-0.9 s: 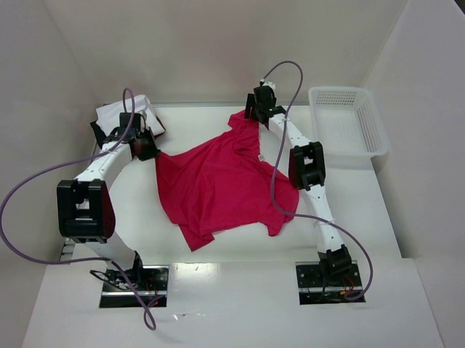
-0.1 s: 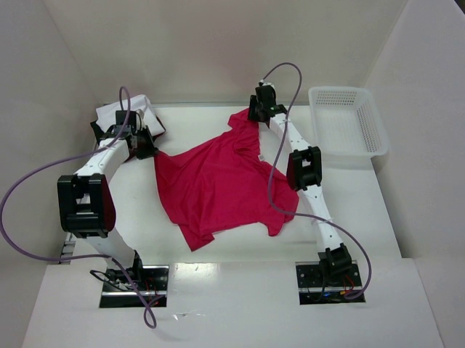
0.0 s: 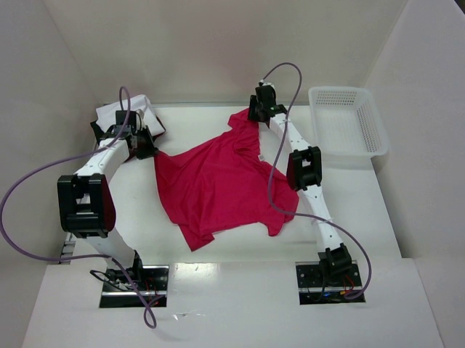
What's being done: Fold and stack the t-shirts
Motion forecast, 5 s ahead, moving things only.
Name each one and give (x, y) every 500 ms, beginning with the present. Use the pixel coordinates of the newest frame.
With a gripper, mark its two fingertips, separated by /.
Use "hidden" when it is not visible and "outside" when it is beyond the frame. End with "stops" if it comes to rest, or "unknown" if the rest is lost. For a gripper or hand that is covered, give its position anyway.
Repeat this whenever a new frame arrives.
red t-shirt: (222, 185) (222, 181) (245, 98) (252, 103) (234, 161) (219, 200) (219, 180) (220, 183) (221, 192) stops
robot's left gripper: (158, 153)/(158, 153) (155, 150)/(155, 150) (139, 103)/(139, 103) (95, 61)/(95, 61) (38, 76)/(38, 76) (136, 130)/(136, 130) (145, 120)/(145, 120) (140, 119)/(140, 119) (140, 151)/(140, 151) (129, 156)/(148, 147) (154, 160)/(166, 154)
robot's right gripper: (249, 117)/(257, 118) (256, 118)/(256, 118) (281, 46)/(281, 46) (423, 26)/(423, 26) (395, 61)/(395, 61) (298, 123)/(298, 123) (276, 107)/(276, 107) (281, 119)/(281, 119) (280, 155)/(283, 156) (275, 144)/(296, 152) (268, 159)/(284, 164)

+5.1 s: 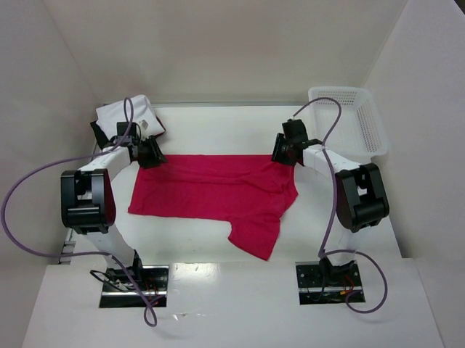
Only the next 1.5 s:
robot's left gripper: (161, 164)/(167, 161) (177, 163)/(178, 163) (183, 161)/(183, 161) (186, 153)/(187, 153)
robot's right gripper: (272, 159)/(280, 161) (273, 163)/(275, 163) (267, 153)/(267, 153) (268, 146)/(268, 146)

